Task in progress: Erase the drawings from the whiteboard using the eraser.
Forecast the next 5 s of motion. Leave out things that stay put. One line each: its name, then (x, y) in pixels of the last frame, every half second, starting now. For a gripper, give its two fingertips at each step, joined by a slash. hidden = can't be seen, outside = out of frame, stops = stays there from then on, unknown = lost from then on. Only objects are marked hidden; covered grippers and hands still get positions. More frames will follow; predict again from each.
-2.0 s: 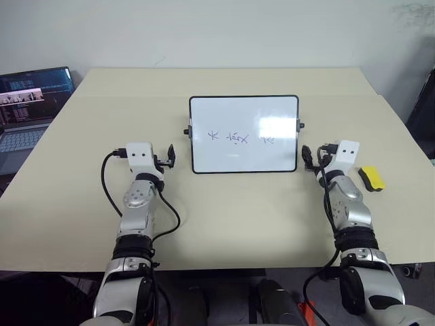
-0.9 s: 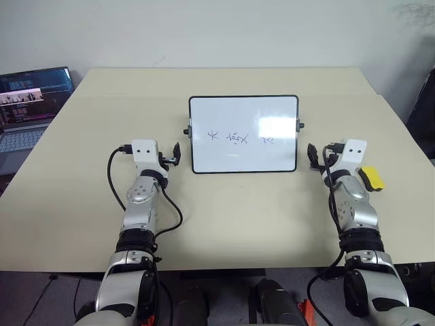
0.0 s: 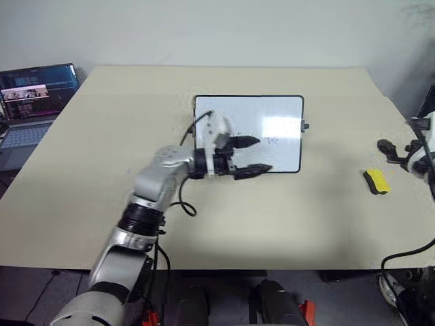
yellow and black eraser: (372, 179) (372, 179) (372, 179) (372, 179) (372, 179) (373, 179) (373, 179) (373, 179) (373, 179) (343, 169) (271, 147)
left gripper: (273, 167)/(260, 141) (281, 182)/(269, 154) (289, 196)/(279, 167) (288, 193)/(277, 165) (287, 192)/(276, 164) (286, 193)/(276, 164) (286, 193)/(275, 164) (285, 192)/(274, 164) (285, 192)/(274, 164) (272, 187)/(259, 161) (238, 176)/(222, 154)
right gripper: (378, 143)/(410, 122) (369, 158)/(401, 134) (361, 173)/(392, 147) (367, 176)/(388, 149) (367, 177)/(386, 151) (363, 177)/(385, 152) (359, 177)/(384, 153) (359, 178)/(383, 158) (361, 177)/(379, 166) (334, 168)/(346, 163) (262, 148)/(274, 141)

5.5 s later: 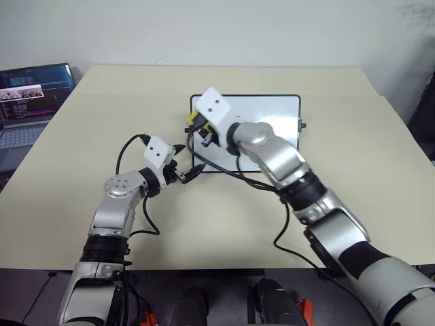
yellow and black eraser: (198, 124) (202, 132) (207, 138) (229, 124) (214, 152) hidden hidden hidden hidden hidden hidden
right gripper: (190, 128)/(201, 119) (194, 135)/(205, 126) (200, 141)/(210, 132) (222, 126)/(232, 117) (207, 155)/(215, 145) (217, 132)/(226, 123) (211, 153)/(217, 143) (213, 137)/(220, 127) (214, 154)/(218, 143) (207, 155)/(211, 145) (203, 158)/(205, 148)

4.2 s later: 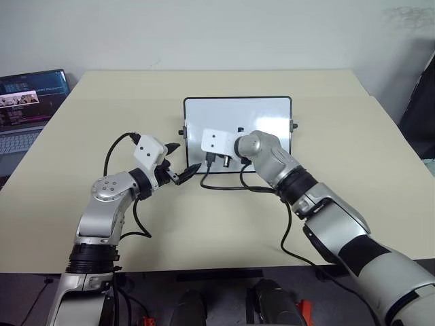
yellow and black eraser: hidden hidden hidden hidden (217, 118) (258, 118) (303, 131) (309, 132) (303, 129) (273, 126) (252, 139)
left gripper: (202, 163)/(181, 145) (201, 163)/(181, 145) (200, 163)/(179, 144) (196, 161)/(175, 141) (192, 159)/(171, 139) (189, 156)/(168, 134) (188, 151)/(168, 128) (193, 154)/(174, 129) (194, 152)/(174, 126) (195, 153)/(176, 127) (197, 155)/(178, 129)
right gripper: (210, 153)/(214, 143) (206, 156)/(209, 146) (204, 153)/(208, 143) (207, 139)/(213, 129) (210, 125)/(219, 115) (252, 124)/(262, 113) (297, 138)/(307, 125) (302, 139)/(313, 125) (296, 136)/(307, 122) (267, 132)/(277, 119) (246, 144)/(254, 132)

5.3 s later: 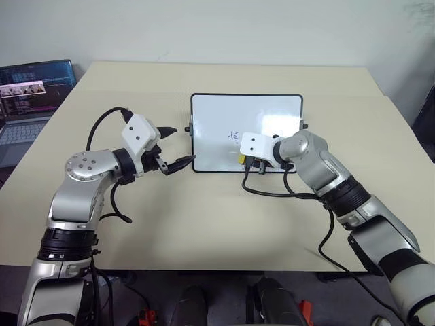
yellow and black eraser: (251, 158) hidden (252, 157) hidden hidden hidden hidden hidden hidden hidden (259, 145)
right gripper: (245, 163)/(251, 151) (258, 120)/(265, 109) (247, 161)/(252, 149) (249, 126)/(256, 115) (244, 140)/(249, 129) (239, 154)/(243, 142) (234, 155)/(237, 143) (233, 154)/(236, 142) (234, 131)/(240, 120) (230, 148)/(235, 137) (256, 150)/(260, 138)

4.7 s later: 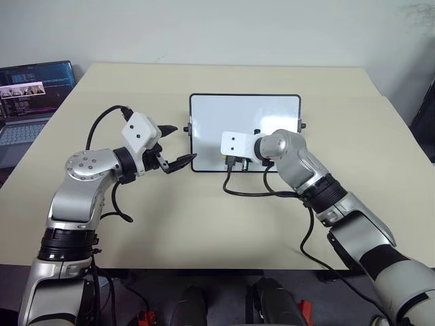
yellow and black eraser: (234, 153) (276, 139) (319, 124) (306, 111) (295, 105) (285, 109) (273, 130) (266, 139) (261, 138) (256, 136) (256, 137)
left gripper: (197, 154)/(178, 128) (198, 151)/(179, 124) (199, 149)/(181, 120) (199, 148)/(181, 120) (199, 148)/(182, 120) (201, 148)/(183, 120) (204, 152)/(187, 124) stops
right gripper: (230, 158)/(233, 147) (274, 144)/(278, 132) (318, 130)/(323, 118) (303, 118)/(311, 105) (291, 113)/(301, 99) (280, 117)/(291, 102) (270, 136)/(277, 124) (262, 144)/(268, 132) (257, 143)/(262, 131) (252, 141)/(256, 130) (253, 145)/(257, 134)

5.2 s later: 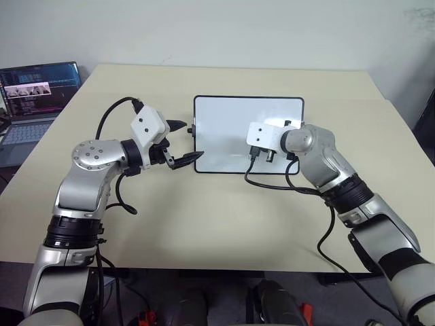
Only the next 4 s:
yellow and black eraser: hidden hidden (295, 115) (355, 151) (361, 172) (361, 173) hidden (361, 173) (361, 173)
left gripper: (204, 151)/(188, 124) (204, 151)/(188, 124) (214, 154)/(199, 126) (278, 177)/(267, 147) (293, 186)/(281, 157) (287, 185)/(276, 156) (192, 128)/(167, 115) (179, 141)/(151, 134) (174, 147)/(145, 142)
right gripper: (254, 149)/(258, 138) (284, 159)/(288, 147) (292, 122)/(302, 108) (347, 154)/(360, 144) (352, 174)/(366, 166) (347, 173)/(372, 156) (321, 146)/(351, 137) (311, 150)/(342, 144) (306, 153)/(338, 148)

